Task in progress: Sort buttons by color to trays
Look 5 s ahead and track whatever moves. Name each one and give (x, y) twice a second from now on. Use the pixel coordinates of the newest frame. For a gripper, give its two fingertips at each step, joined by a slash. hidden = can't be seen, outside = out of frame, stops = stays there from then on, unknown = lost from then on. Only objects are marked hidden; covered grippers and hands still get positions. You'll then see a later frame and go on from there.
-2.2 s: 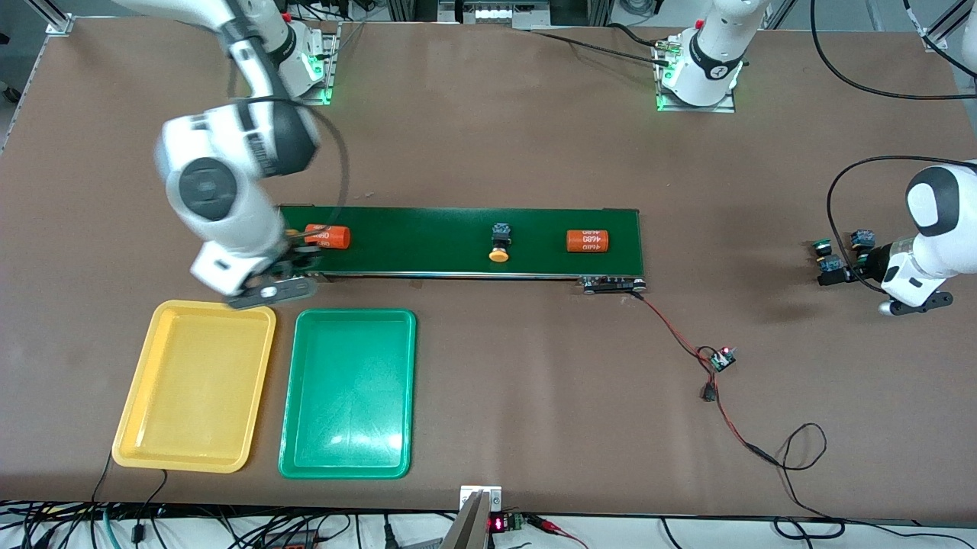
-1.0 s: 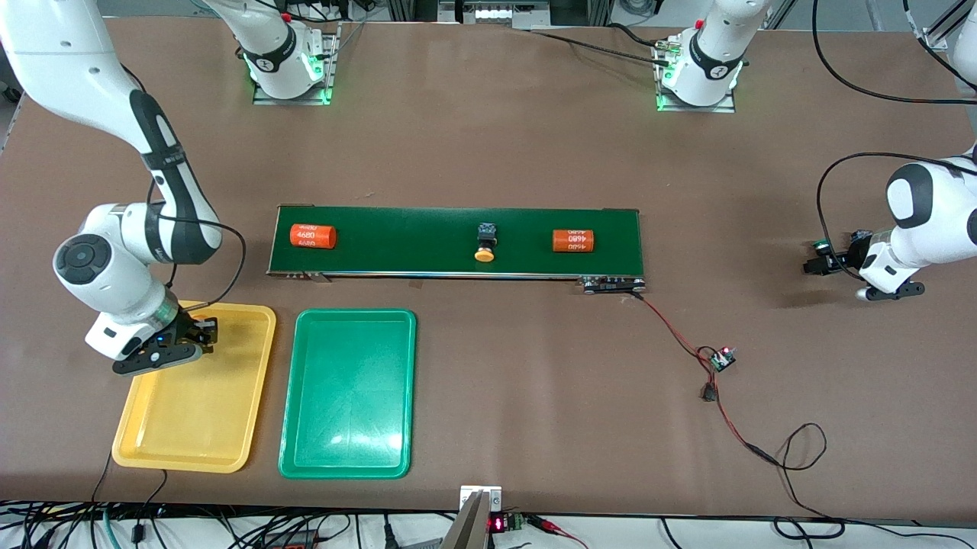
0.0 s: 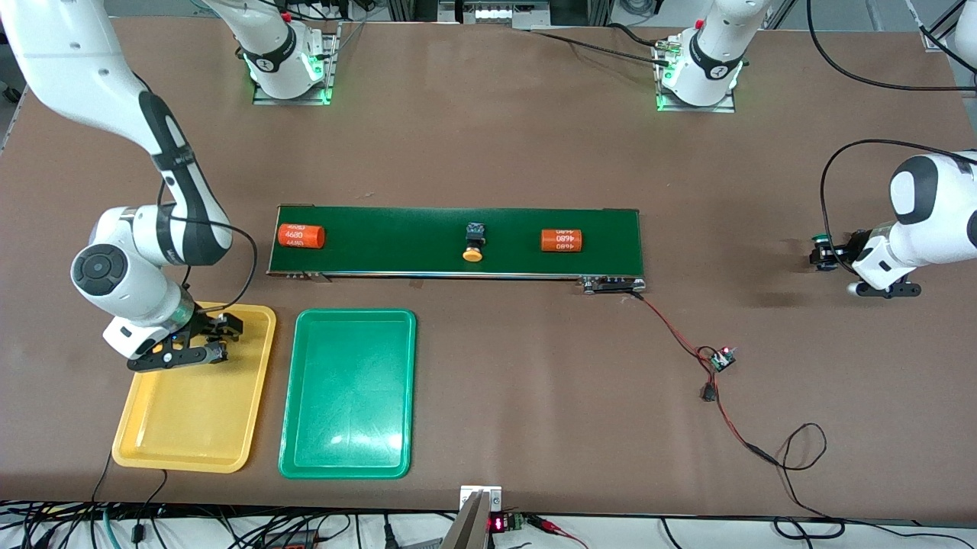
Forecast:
yellow push button: (473, 242) (467, 242) (461, 242) (455, 242) (449, 242) (442, 242) (436, 242) (430, 242) (424, 242) (419, 242) (413, 242)
green push button: (823, 253) (800, 261) (730, 256) (672, 252) hidden (617, 251) (617, 253) (616, 253) (610, 253) (604, 253) (598, 253)
orange cylinder: (301, 236) (296, 236) hidden hidden (275, 235) (259, 233) (238, 229) stops
orange cylinder: (562, 241) (556, 241) (549, 240) (542, 239) (536, 239) (531, 239) (524, 239) (518, 239) (512, 239) (506, 239) (500, 239)
robot's left gripper: (812, 259)/(828, 259) (789, 267)/(807, 269) (713, 269)/(731, 274) (658, 257)/(675, 263) (618, 247)/(636, 252) (612, 256)/(629, 260) (608, 257)/(635, 264) (668, 271)/(712, 275) (797, 280)/(834, 270) (845, 277)/(879, 263) (858, 262)/(897, 255)
robot's right gripper: (189, 344)/(233, 338) (225, 281)/(272, 282) (282, 260)/(330, 261) (321, 244)/(366, 246) (340, 243)/(384, 243) (355, 238)/(398, 242) (369, 234)/(411, 241) (382, 237)/(422, 246) (385, 238)/(425, 247) (389, 239)/(429, 246) (382, 245)/(424, 251)

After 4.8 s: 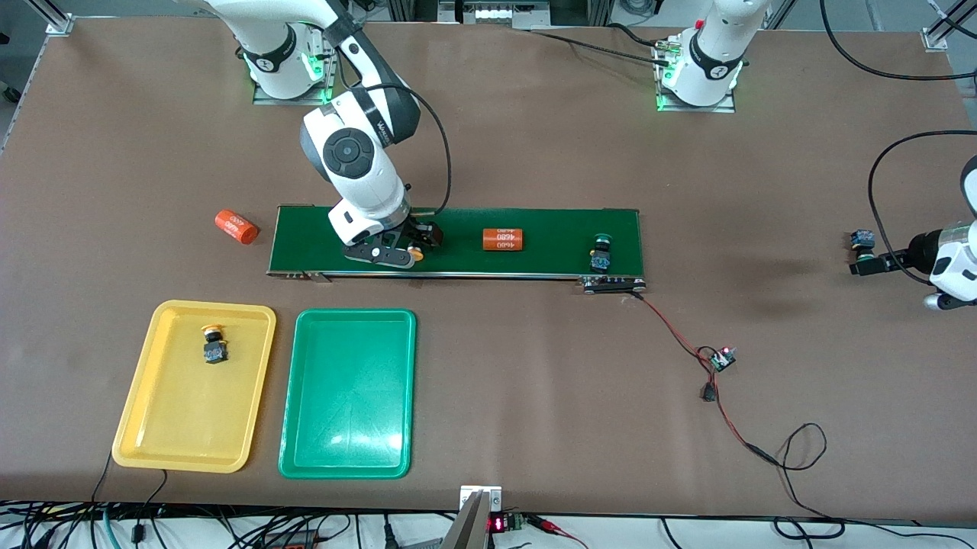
yellow push button: (415, 242) (409, 242) (404, 242) (399, 241) (395, 241) (389, 241) hidden hidden (215, 313) (219, 319) (229, 330)
green push button: (600, 253) (595, 253) (589, 253) (584, 253) (577, 253) (571, 253) (565, 253) (558, 252) (552, 252) (546, 252) (539, 252)
orange cylinder: (502, 239) (498, 239) (491, 239) (484, 238) (479, 238) (473, 238) (467, 238) (460, 238) (453, 238) (447, 238) (442, 238)
robot's left gripper: (853, 270)/(890, 260) (863, 250)/(901, 246) (851, 252)/(887, 251) (868, 246)/(906, 247) (868, 240)/(904, 240) (855, 243)/(890, 244) (855, 236)/(891, 242) (847, 239)/(883, 244) (845, 240)/(876, 246) (853, 241)/(868, 243) (855, 248)/(872, 251)
robot's right gripper: (388, 240)/(429, 247) (375, 251)/(416, 255) (373, 248)/(415, 253) (372, 241)/(412, 246) (376, 244)/(405, 247) (378, 249)/(395, 249) (345, 251)/(363, 250) (271, 271)/(290, 267) (209, 307)/(228, 301) (207, 332)/(226, 326) (216, 337)/(234, 331)

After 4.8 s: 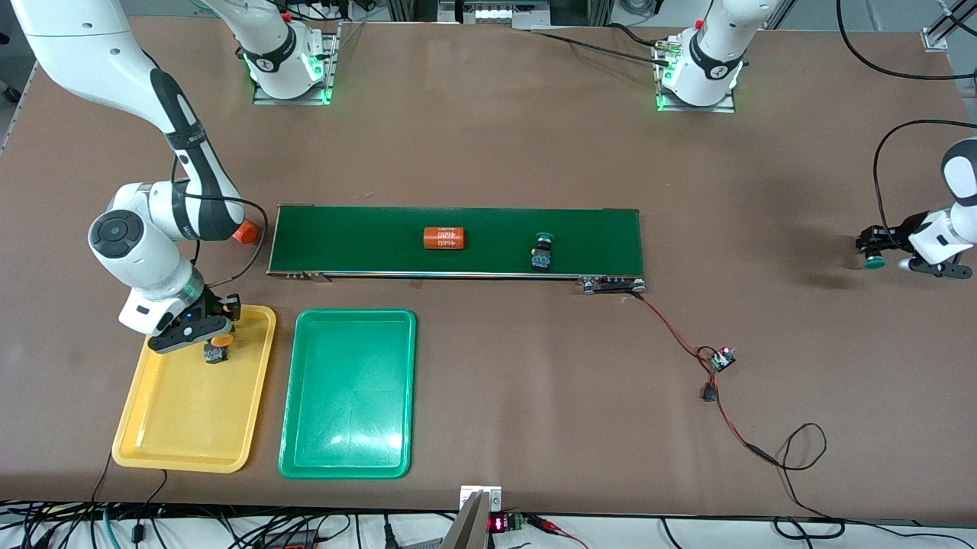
green push button: (542, 252) (535, 252) (529, 252) (522, 252) (515, 252) (508, 252) (502, 252) (495, 252) (487, 252) (480, 252) (473, 252)
green push button: (872, 250) (855, 260) (797, 254) (734, 247) (696, 244) (657, 240) (646, 239) (641, 238) (642, 241) (626, 239) (612, 236)
orange cylinder: (444, 238) (437, 238) (431, 238) (424, 238) (417, 238) (411, 238) (404, 238) (397, 238) (389, 238) (383, 238) (377, 237)
robot's left gripper: (858, 244)/(874, 247) (844, 252)/(861, 256) (795, 249)/(813, 254) (725, 245)/(743, 252) (654, 237)/(672, 241) (647, 239)/(665, 243) (648, 241)/(666, 245) (640, 237)/(659, 240) (647, 243)/(664, 244) (625, 242)/(642, 244) (608, 243)/(625, 246)
robot's right gripper: (211, 335)/(229, 329) (216, 338)/(242, 330) (204, 339)/(248, 326) (208, 309)/(254, 301) (182, 257)/(234, 253) (163, 213)/(218, 211) (167, 200)/(222, 198) (170, 194)/(224, 192) (165, 187)/(219, 185) (169, 179)/(222, 177) (182, 168)/(232, 167)

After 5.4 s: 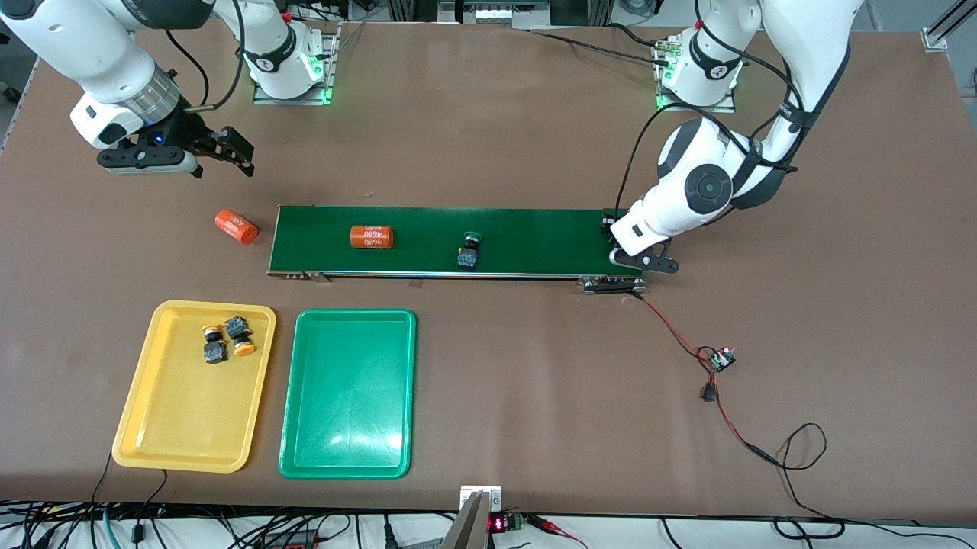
green push button: (469, 252) (462, 252) (455, 252) (448, 251) (441, 250) (434, 250) (427, 250) (421, 250) (415, 250) (409, 250) (402, 250)
green push button: (609, 230) (608, 226) (610, 235) (605, 238) (598, 238) (591, 238) (585, 238) (578, 238) (572, 238) (566, 238) (560, 238)
orange cylinder: (371, 236) (364, 236) (357, 236) (351, 236) (344, 236) (338, 236) (331, 236) (325, 236) (319, 236) (312, 236) (306, 236)
robot's left gripper: (608, 235)/(625, 238) (604, 230)/(628, 235) (615, 227)/(657, 235) (737, 238)/(787, 233) (837, 247)/(890, 234) (844, 248)/(900, 238) (838, 247)/(893, 240) (834, 246)/(890, 240) (837, 239)/(894, 235) stops
robot's right gripper: (202, 175)/(249, 174) (247, 193)/(292, 189) (281, 205)/(324, 202) (302, 211)/(344, 210) (317, 213)/(357, 212) (334, 212)/(374, 212) (348, 211)/(386, 211) (360, 217)/(398, 217) (372, 230)/(409, 229) (366, 244)/(405, 244) (347, 244)/(389, 244)

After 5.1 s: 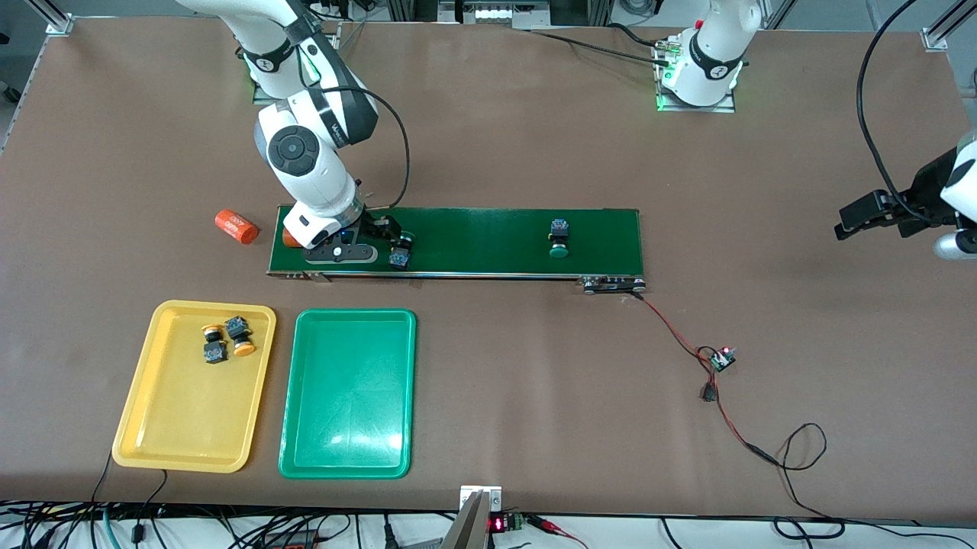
green push button: (401, 250) (394, 250) (387, 250) (381, 250) (376, 250) (371, 250) (368, 252) (365, 253) (365, 253) hidden hidden
green push button: (559, 238) (553, 238) (547, 238) (541, 238) (535, 238) (528, 238) (522, 236) (515, 236) (509, 236) (503, 236) (496, 236)
orange cylinder: (305, 236) (298, 236) (292, 236) (286, 238) (280, 241) (273, 243) (260, 245) (227, 260) (226, 265) (228, 260) (229, 255)
robot's left gripper: (839, 234)/(897, 232) (835, 218)/(894, 217) (818, 210)/(876, 209) (843, 173)/(904, 170) (833, 184)/(894, 183) (821, 197)/(883, 198) (825, 199)/(886, 199) (838, 201)/(898, 200) (832, 204)/(892, 203) (847, 206)/(907, 203) (849, 203)/(909, 200)
robot's right gripper: (347, 244)/(389, 244) (352, 242)/(393, 245) (347, 245)/(388, 252) (348, 249)/(390, 254) (350, 252)/(392, 256) (343, 255)/(385, 260) (341, 257)/(381, 261) (350, 261)/(368, 263) (348, 263)/(366, 264) (334, 276)/(354, 275) (319, 316)/(339, 313)

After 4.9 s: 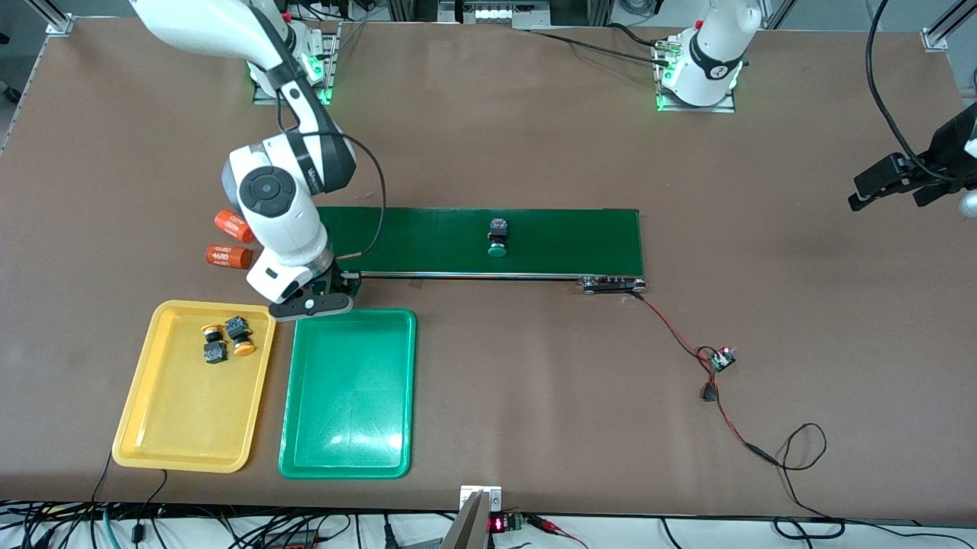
green push button: hidden (333, 323) (334, 336) stops
green push button: (498, 236) (491, 236) (484, 236) (477, 236) (471, 236) (465, 236) (458, 236) (451, 236) (444, 236) (437, 236) (430, 236)
robot's left gripper: (853, 205)/(913, 202) (868, 190)/(930, 185) (912, 169)/(975, 160) (882, 195)/(943, 190) (880, 197)/(943, 193) (851, 208)/(913, 206) (850, 195)/(913, 193) (857, 201)/(919, 198) (833, 199)/(898, 199) (839, 202)/(904, 202) (844, 205)/(909, 205)
robot's right gripper: (322, 306)/(342, 303) (322, 336)/(341, 332) (325, 349)/(343, 344) (313, 352)/(353, 342) (310, 332)/(353, 323) (301, 285)/(348, 279) (285, 251)/(334, 248) (293, 239)/(341, 240) (309, 242)/(356, 244) (320, 245)/(366, 246) (336, 247)/(381, 249)

